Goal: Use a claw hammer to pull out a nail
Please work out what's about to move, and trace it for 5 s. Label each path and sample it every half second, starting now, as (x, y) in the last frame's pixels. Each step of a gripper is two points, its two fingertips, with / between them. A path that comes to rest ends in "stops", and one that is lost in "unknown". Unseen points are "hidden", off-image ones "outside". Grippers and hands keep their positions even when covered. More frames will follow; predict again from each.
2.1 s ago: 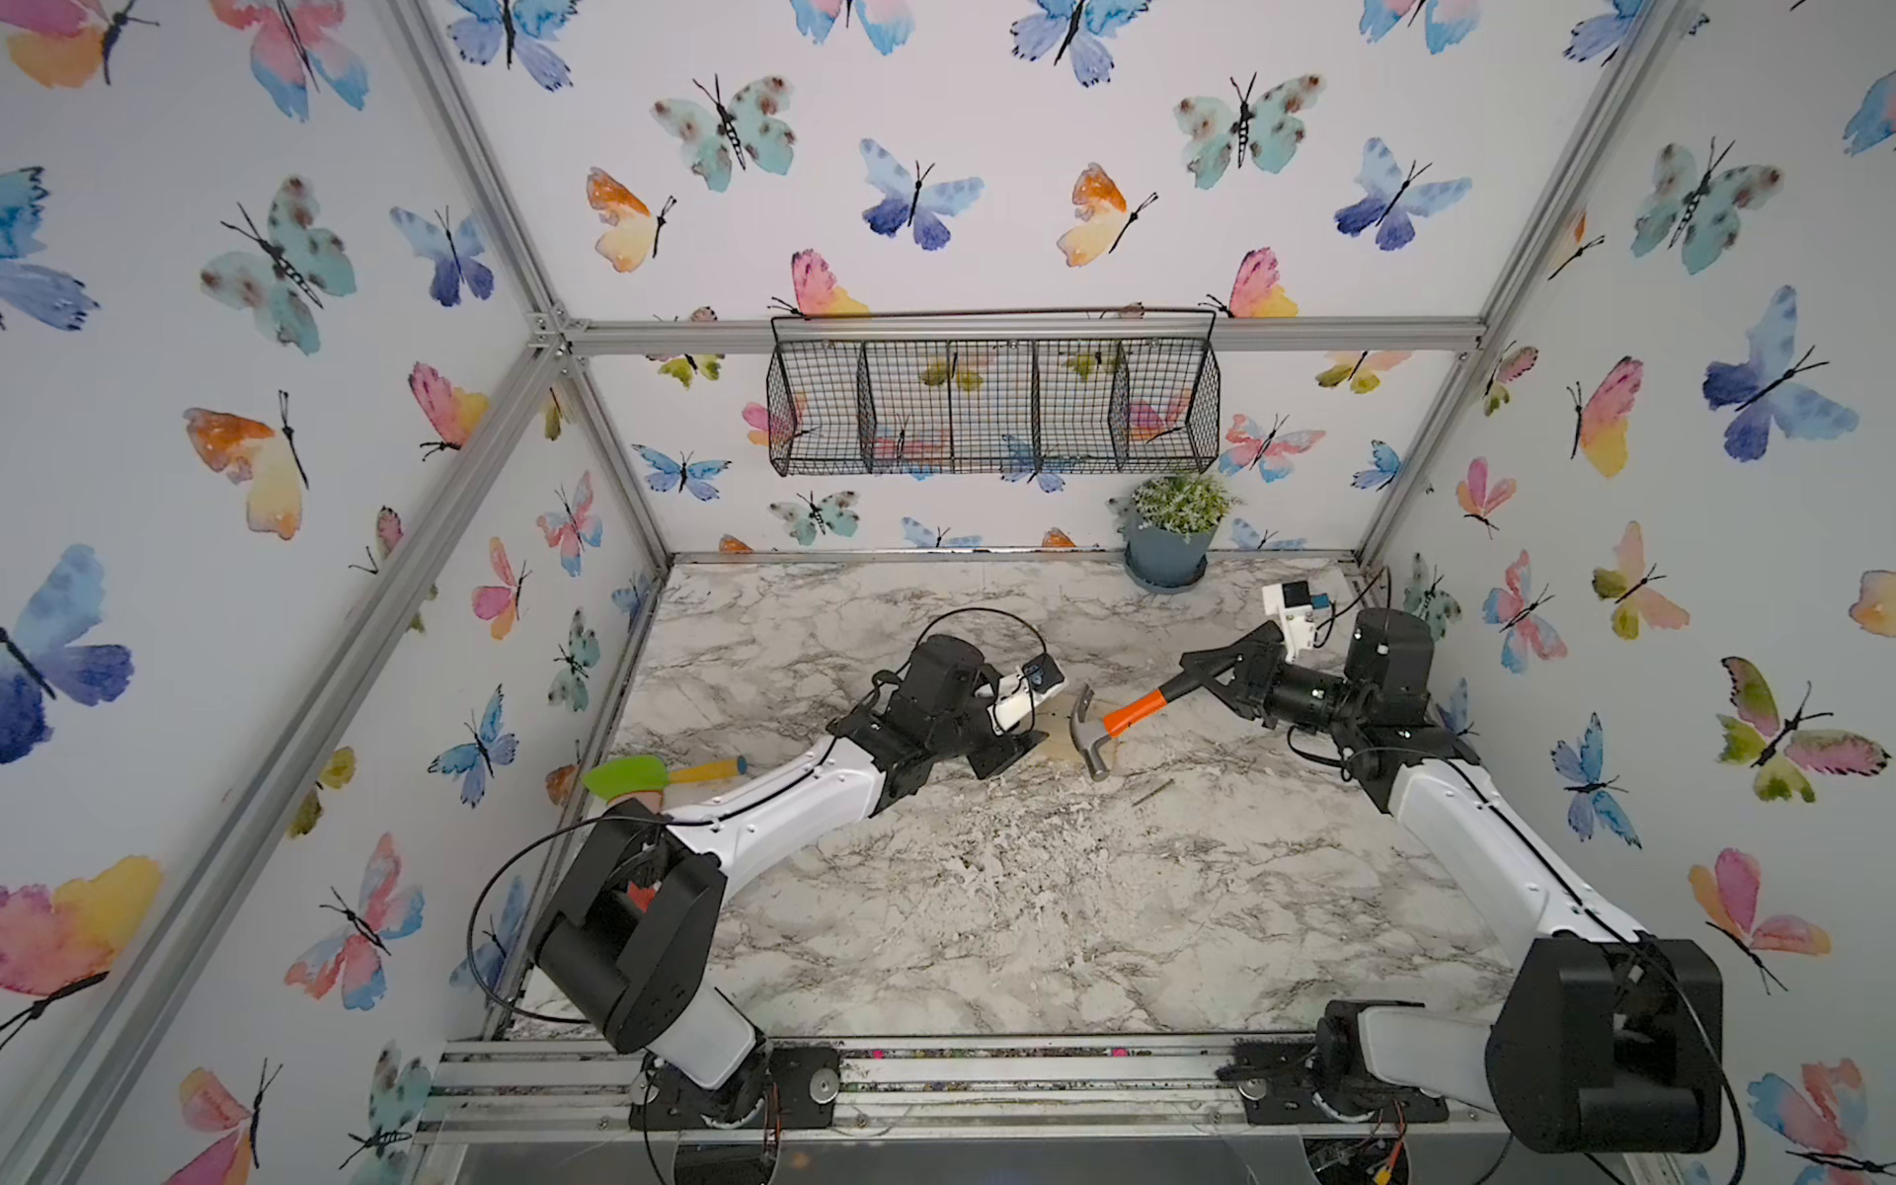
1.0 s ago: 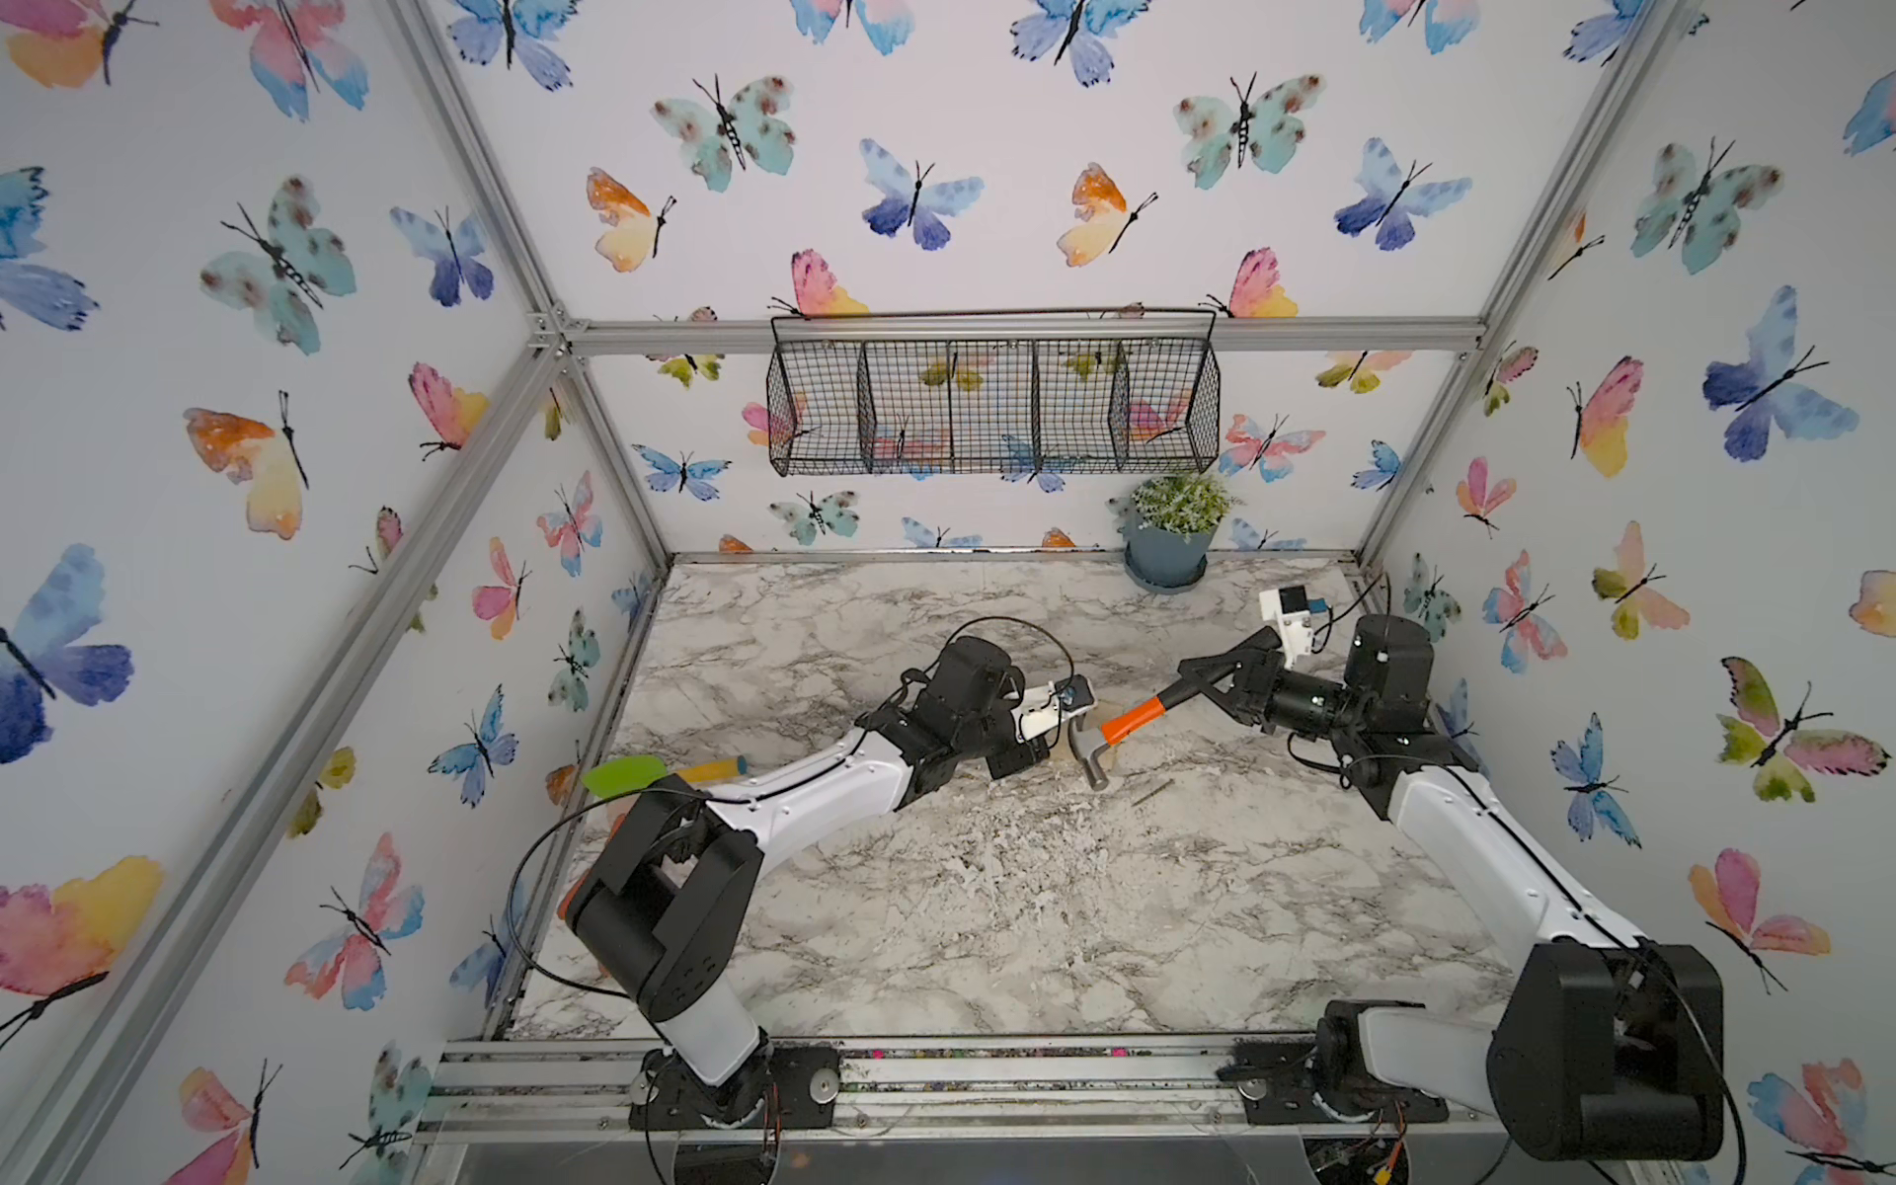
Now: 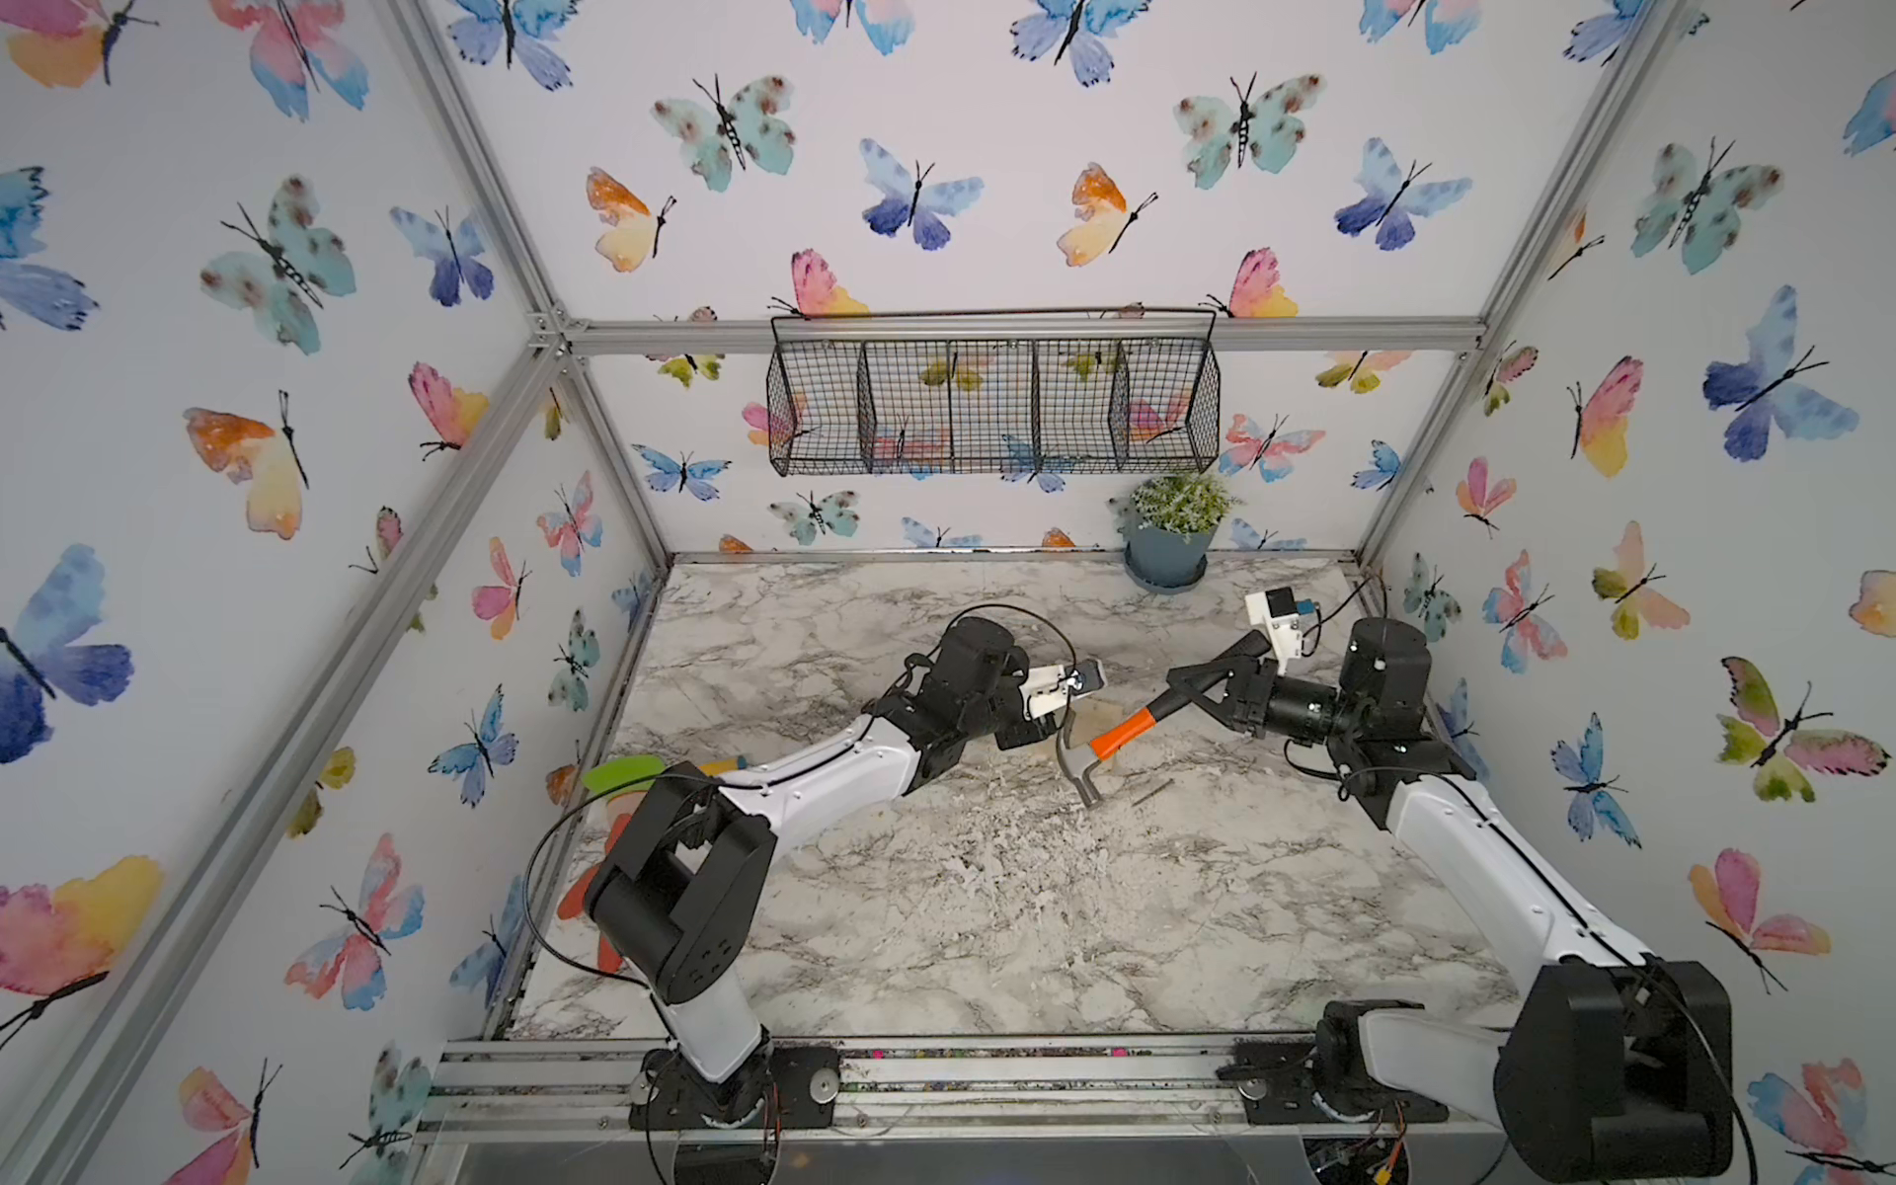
robot's left gripper: (1060, 683)/(1061, 687) (995, 721)/(997, 724) (926, 773)/(932, 774) (914, 778)/(941, 781) (920, 708)/(946, 708) (921, 698)/(946, 697) (943, 718)/(968, 719) (965, 730)/(990, 734) (943, 699)/(972, 703) (901, 664)/(955, 655) (944, 670)/(980, 661)
robot's right gripper: (1172, 677)/(1173, 680) (1186, 659)/(1188, 661) (1185, 656)/(1188, 659) (1185, 656)/(1188, 659) (1191, 681)/(1197, 684) (1193, 689)/(1199, 692) (1192, 693)/(1197, 696) (1190, 694)/(1196, 697) (1166, 682)/(1174, 683) (1145, 686)/(1154, 685) (1131, 666)/(1141, 665)

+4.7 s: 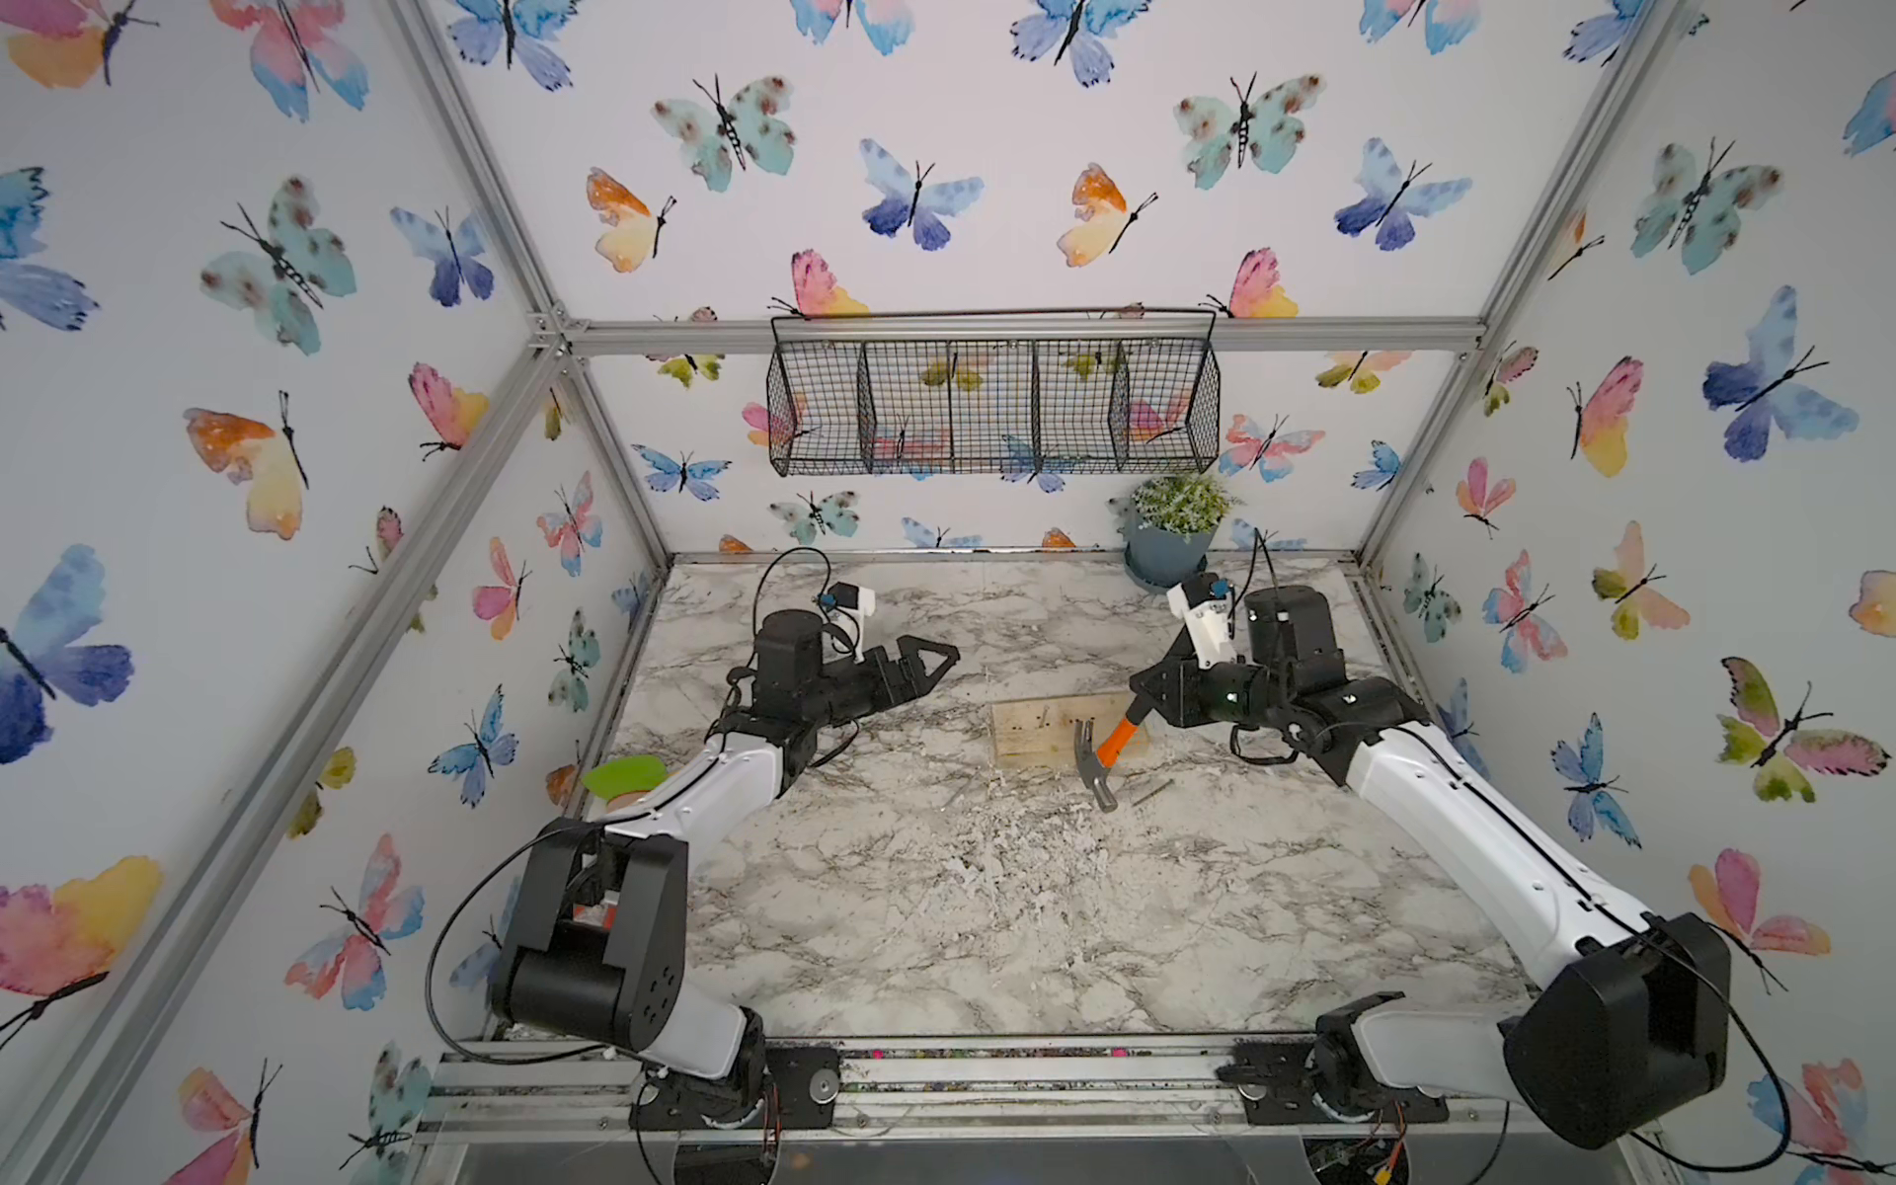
claw hammer with orange and black handle: (1135, 720) (1125, 714) (1116, 714) (1101, 716) (1086, 705) (1078, 702) (1074, 694) stops
robot's left gripper: (915, 670)/(957, 652) (954, 670)/(977, 665) (1003, 692)/(1017, 691) (1003, 718)/(1016, 717) stops
robot's right gripper: (1135, 678)/(1144, 677) (1121, 671)/(1130, 669) (1112, 673)/(1122, 671) (1097, 675)/(1107, 673) (1078, 659)/(1089, 657) (1072, 655)/(1082, 654) (1068, 650)/(1078, 649) (1057, 642)/(1068, 640) (1049, 631)/(1060, 629) (1048, 634)/(1059, 631) (1056, 666)/(1067, 660)

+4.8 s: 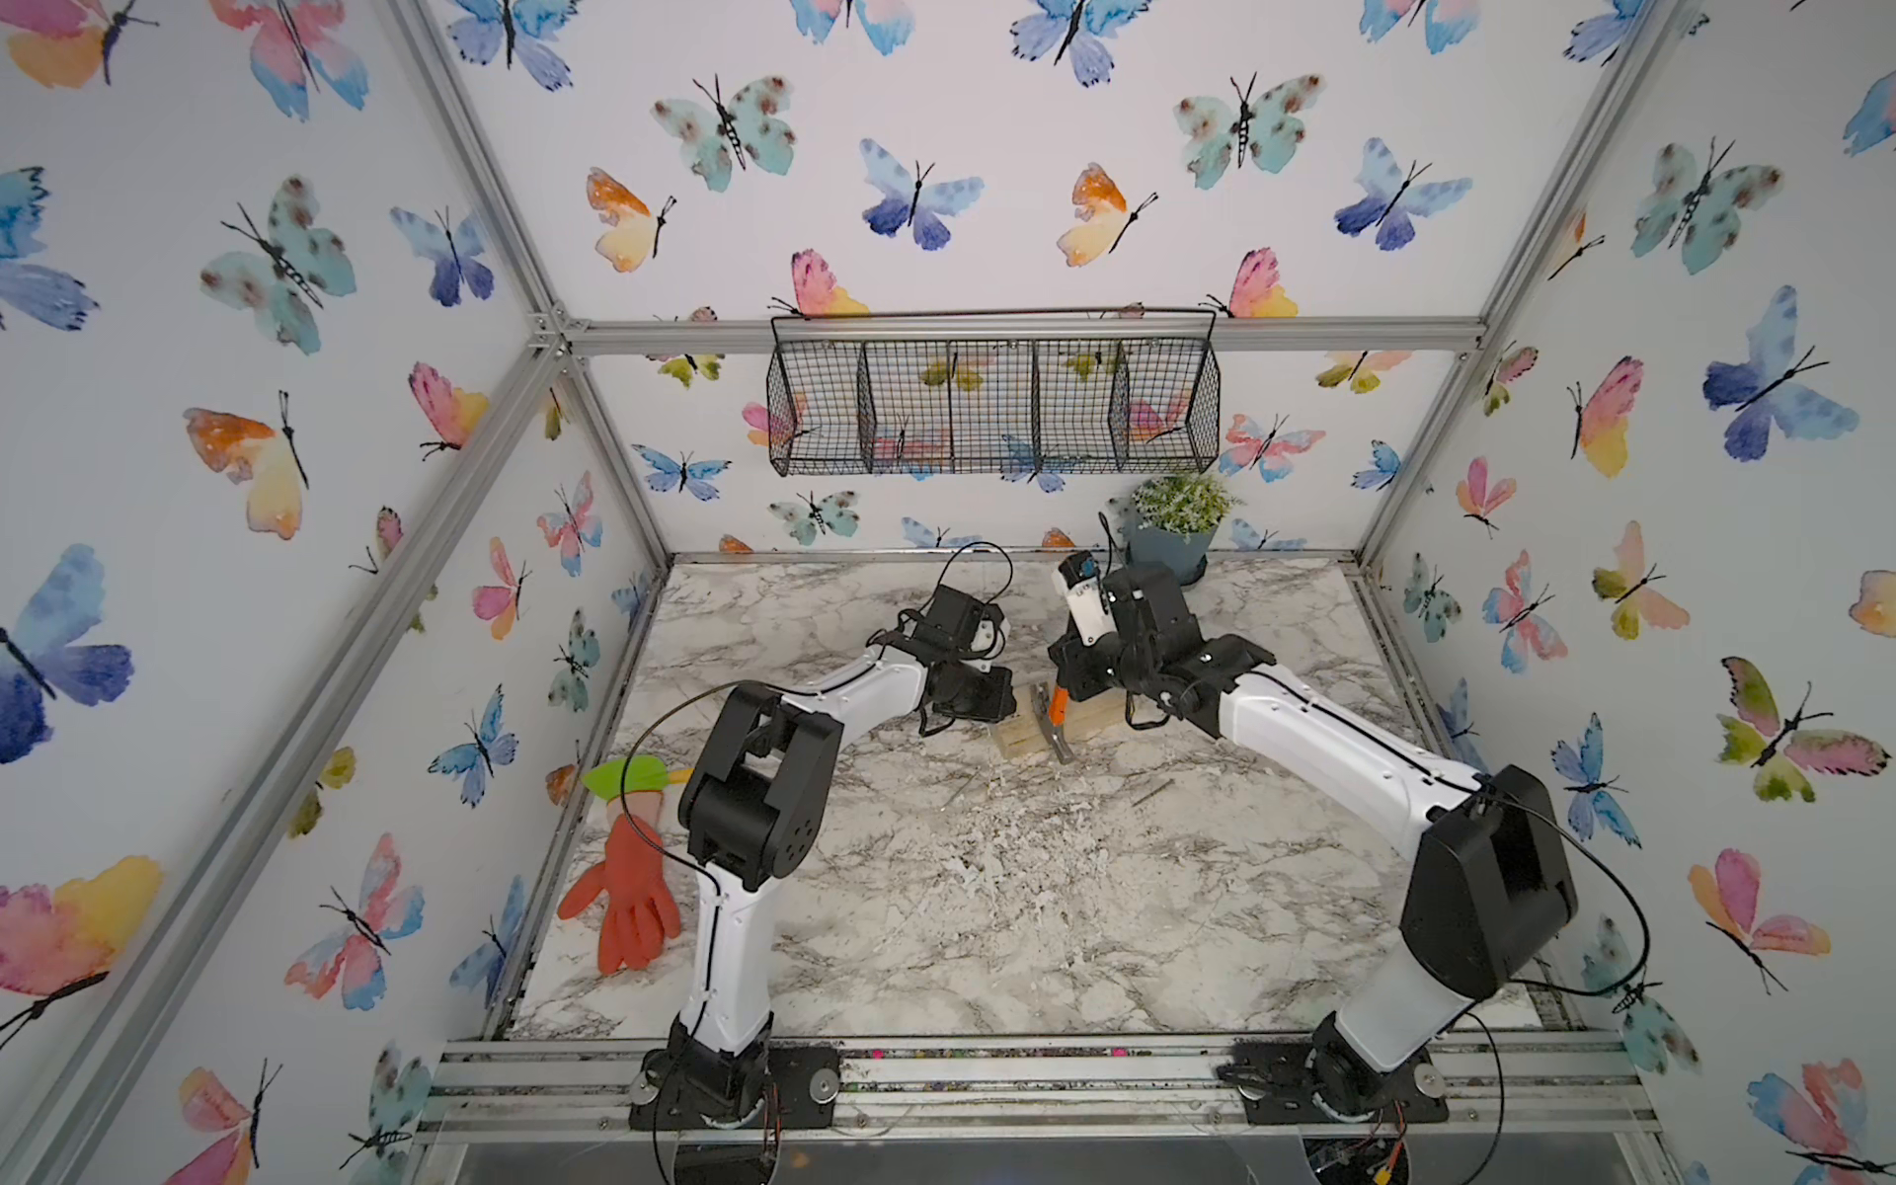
claw hammer with orange and black handle: (1063, 696) (1063, 698) (1066, 703) (1072, 710) (1075, 717) (1078, 724) (1078, 734) (1067, 731) (1059, 717) (1074, 733) (1081, 738)
robot's right gripper: (1049, 647)/(1060, 643) (1059, 671)/(1069, 665) (1050, 651)/(1061, 645) (1060, 675)/(1070, 668) (1064, 683)/(1075, 677) (1065, 689)/(1076, 682) (1067, 699)/(1078, 693) (1059, 699)/(1071, 692) (1033, 659)/(1045, 653) (1066, 699)/(1078, 693) (1069, 700)/(1081, 693)

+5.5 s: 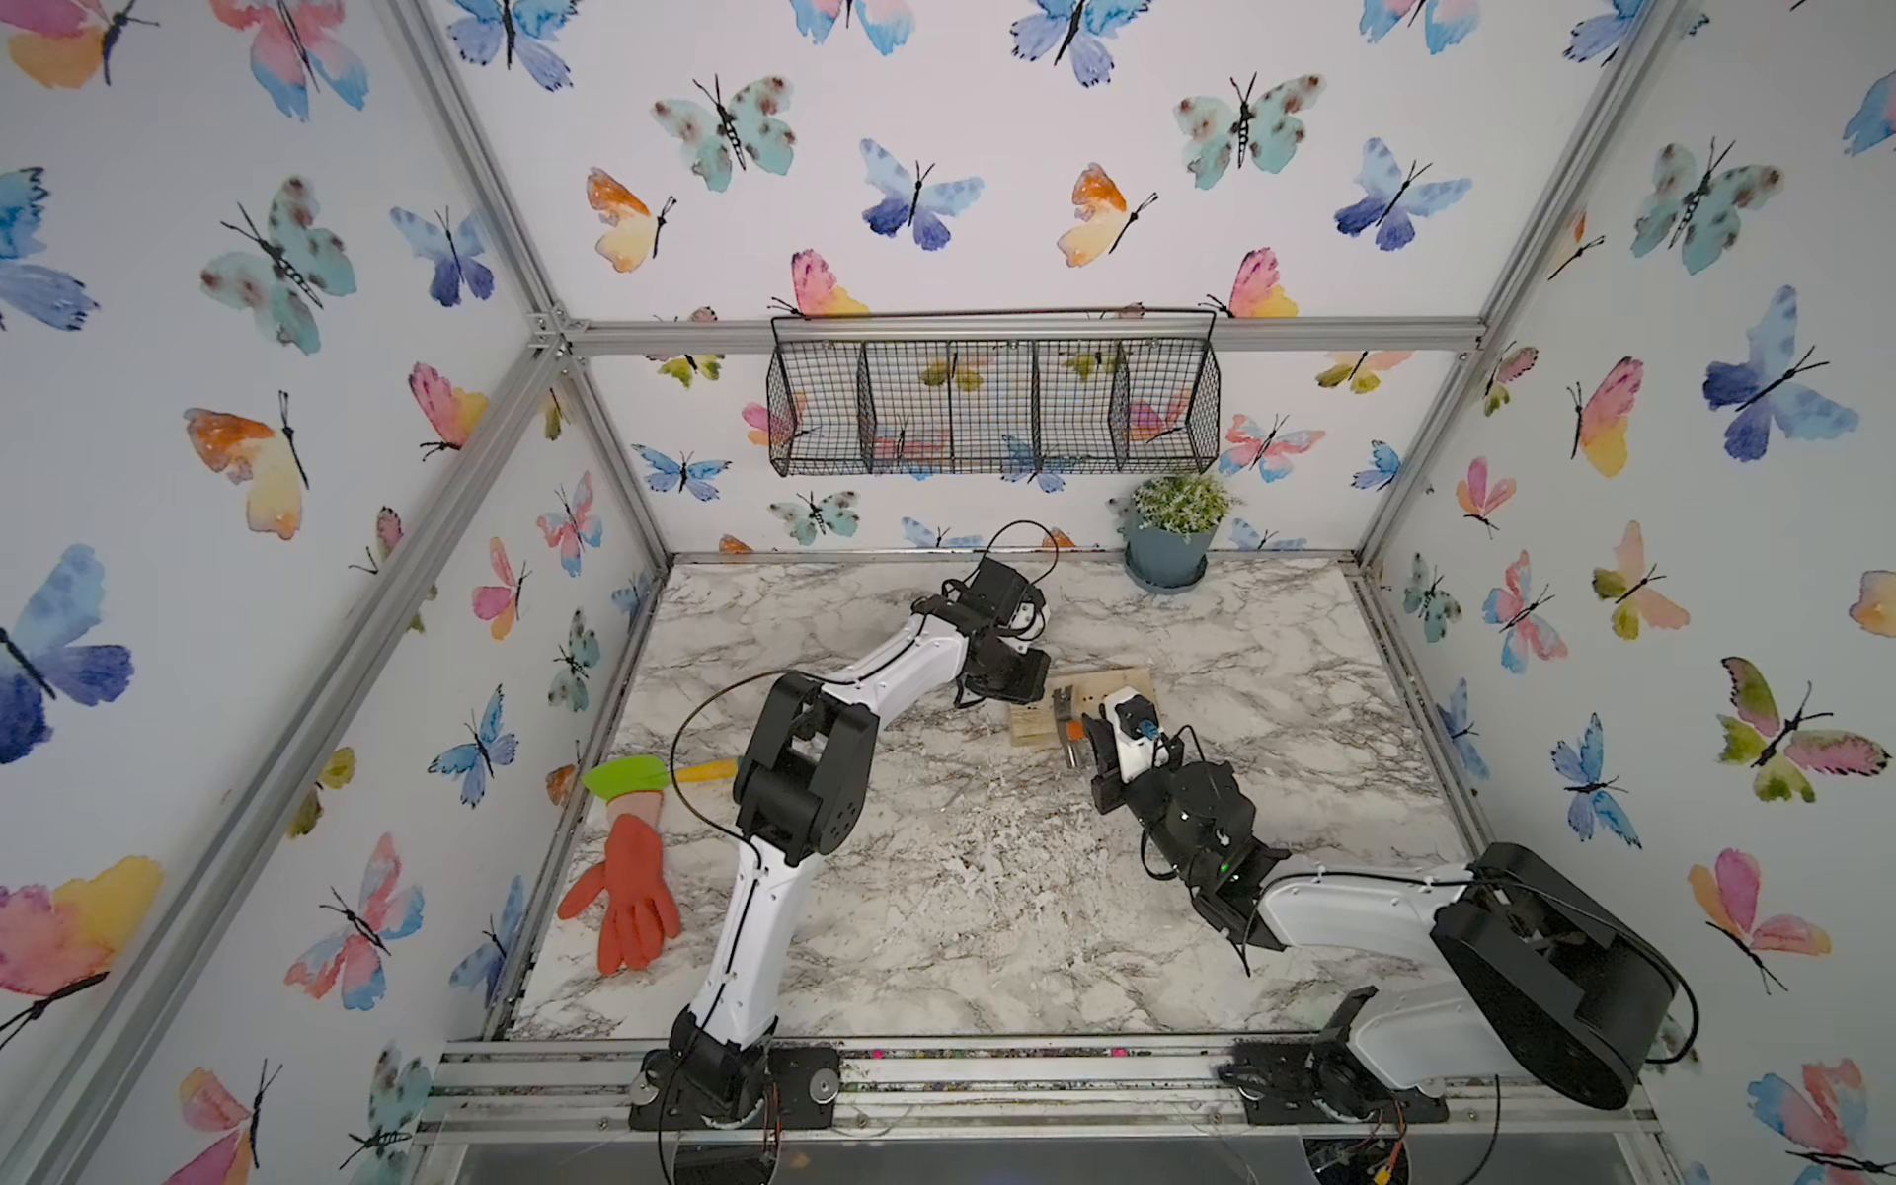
robot's right gripper: (1083, 714)/(1095, 708) (1091, 725)/(1102, 720) (1088, 719)/(1100, 714) (1092, 729)/(1104, 724) (1100, 739)/(1112, 735) (1102, 745)/(1114, 742) (1106, 759)/(1118, 757) (1085, 736)/(1098, 731) (1081, 739)/(1094, 734) (1104, 767)/(1116, 765) (1099, 724)/(1112, 721)

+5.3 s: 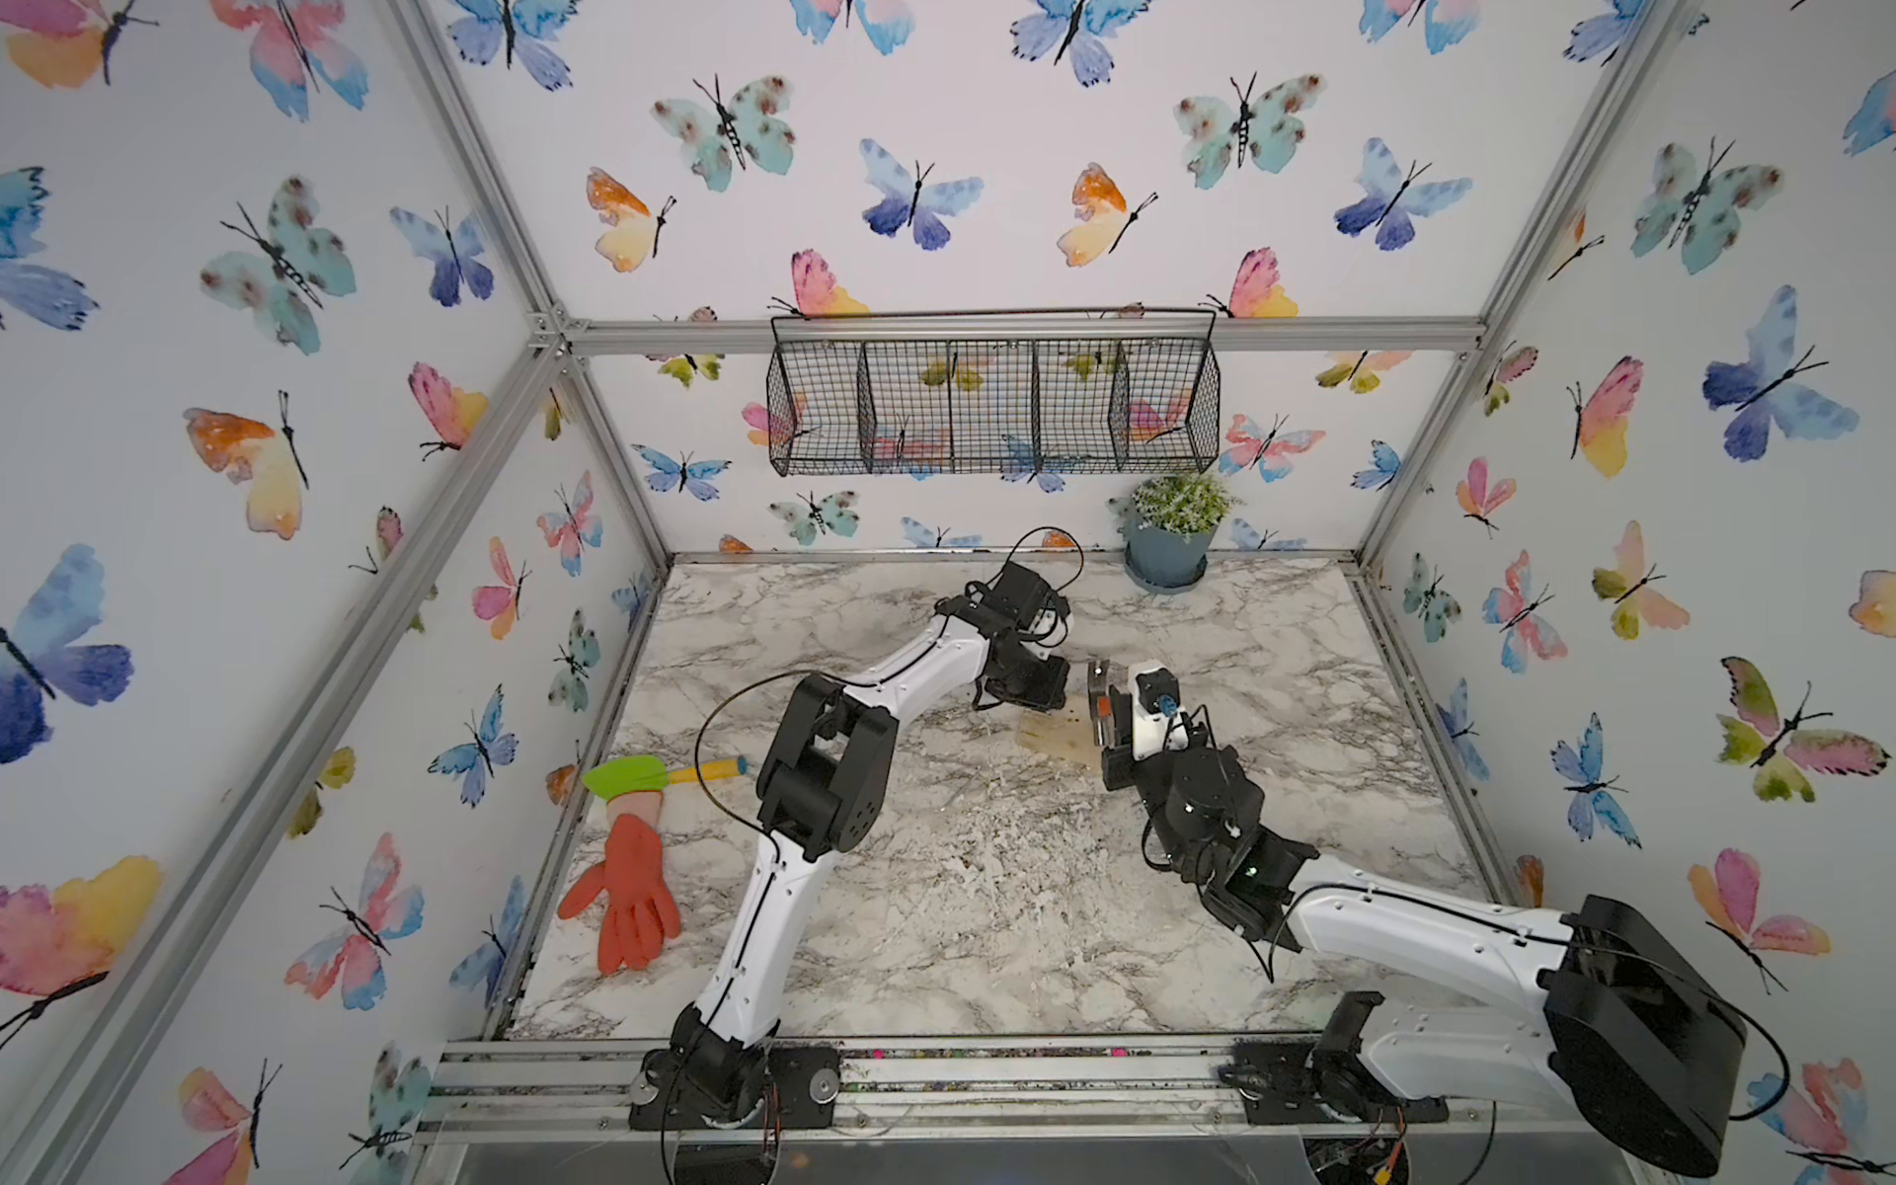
robot's left gripper: (1045, 712)/(1052, 713) (1034, 698)/(1058, 704) (955, 700)/(989, 703) (920, 694)/(952, 695) (946, 708)/(969, 714) (977, 728)/(1004, 742) (975, 730)/(994, 740) (981, 731)/(1003, 748) (990, 751)/(993, 754) stops
robot's right gripper: (1111, 686)/(1124, 682) (1134, 689)/(1148, 685) (1151, 683)/(1165, 680) (1120, 670)/(1132, 666) (1115, 662)/(1124, 660) (1105, 672)/(1113, 671) stops

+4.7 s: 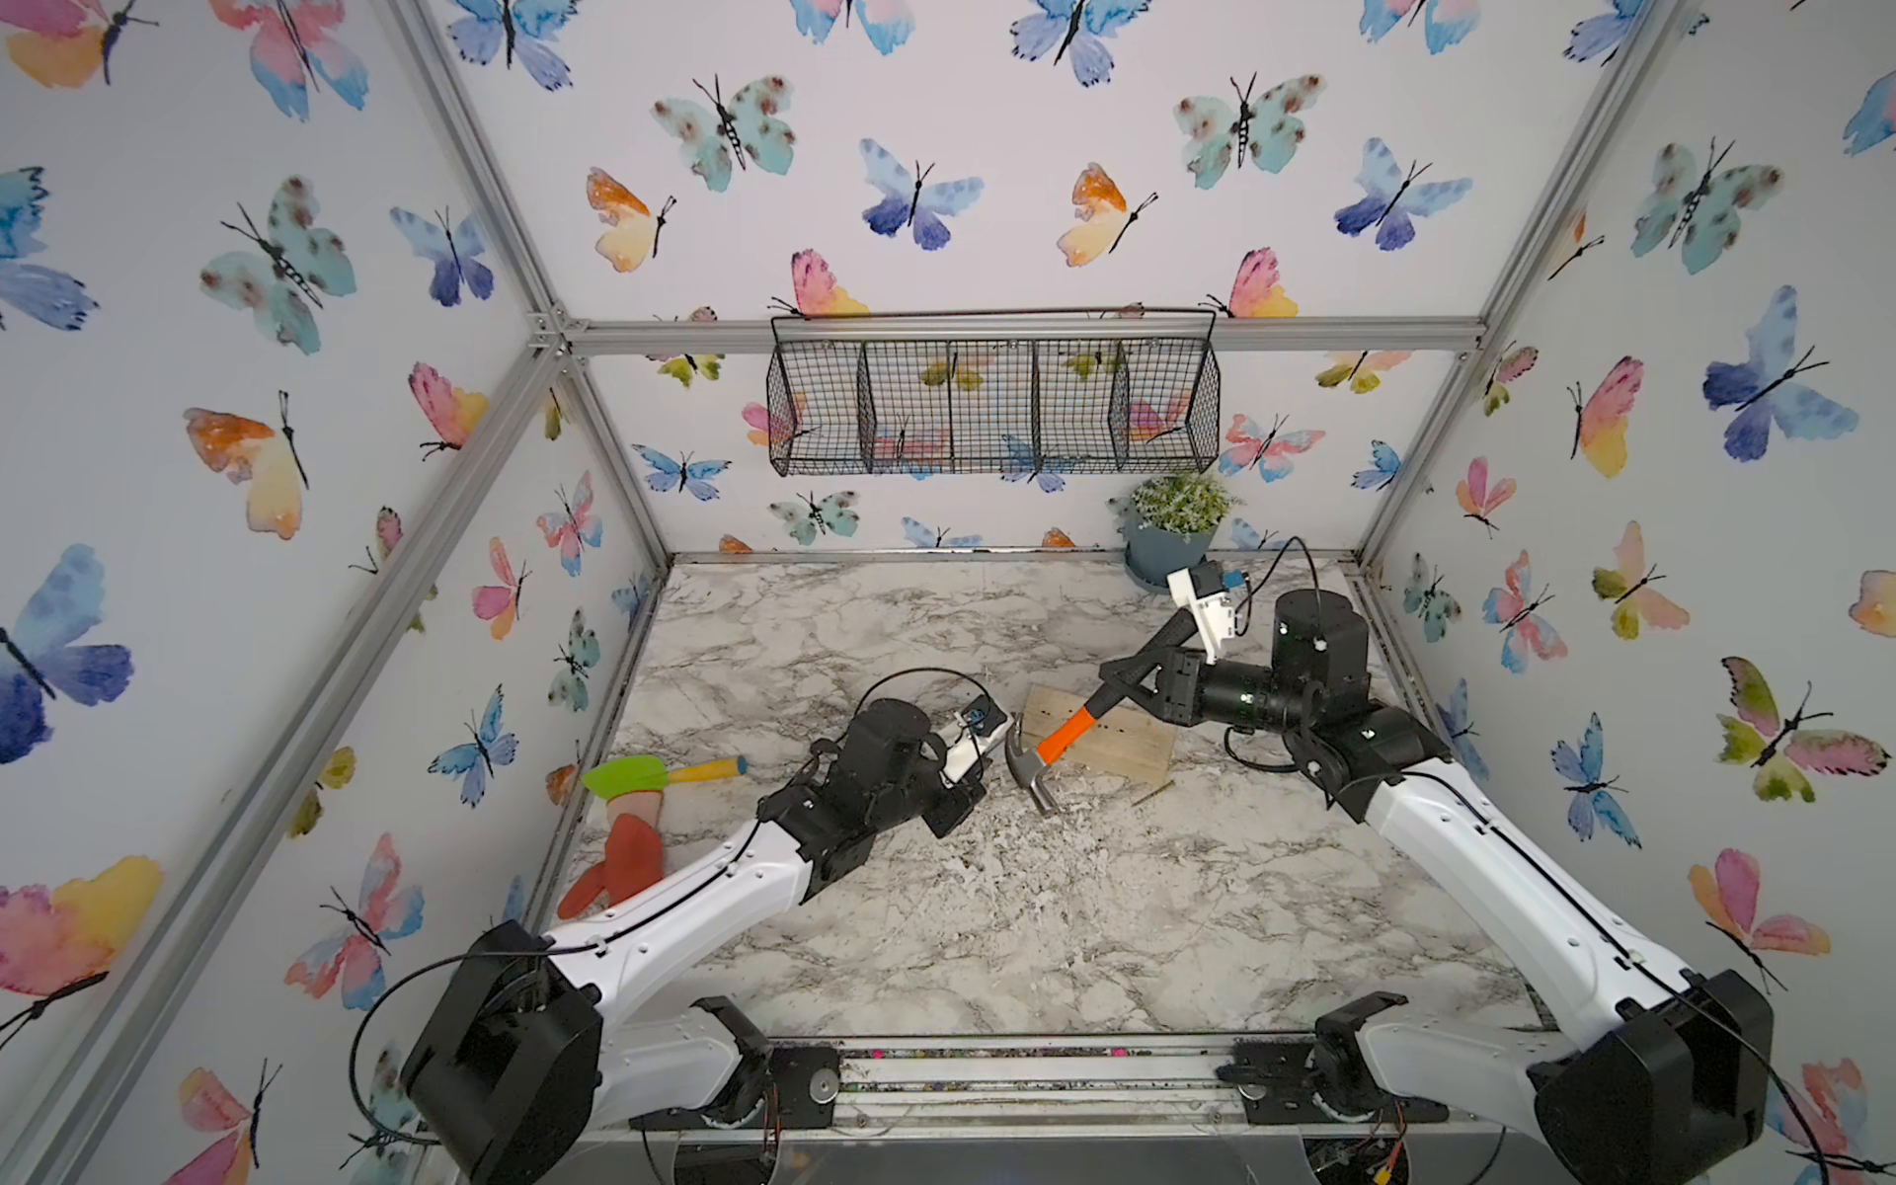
claw hammer with orange and black handle: (1096, 705) (1099, 720) (1114, 724) (1145, 721) (1161, 720) (1169, 722) (1237, 741) (1281, 753) (1283, 770) hidden hidden
robot's left gripper: (986, 758)/(988, 761) (980, 752)/(982, 755) (980, 735)/(983, 739) (974, 769)/(977, 771) (959, 817)/(972, 822) (955, 795)/(981, 804) (936, 734)/(975, 743) (932, 744)/(998, 754) (933, 742)/(999, 751) (932, 738)/(998, 746) (908, 730)/(975, 732)
robot's right gripper: (1100, 675)/(1105, 673) (1102, 691)/(1106, 689) (1101, 714)/(1104, 712) (1158, 686)/(1167, 685) (1167, 686)/(1176, 685) (1171, 688)/(1181, 688) (1239, 683)/(1253, 683) (1288, 691)/(1302, 691) (1243, 724)/(1256, 721) (1180, 762)/(1191, 756) (1177, 778)/(1188, 773)

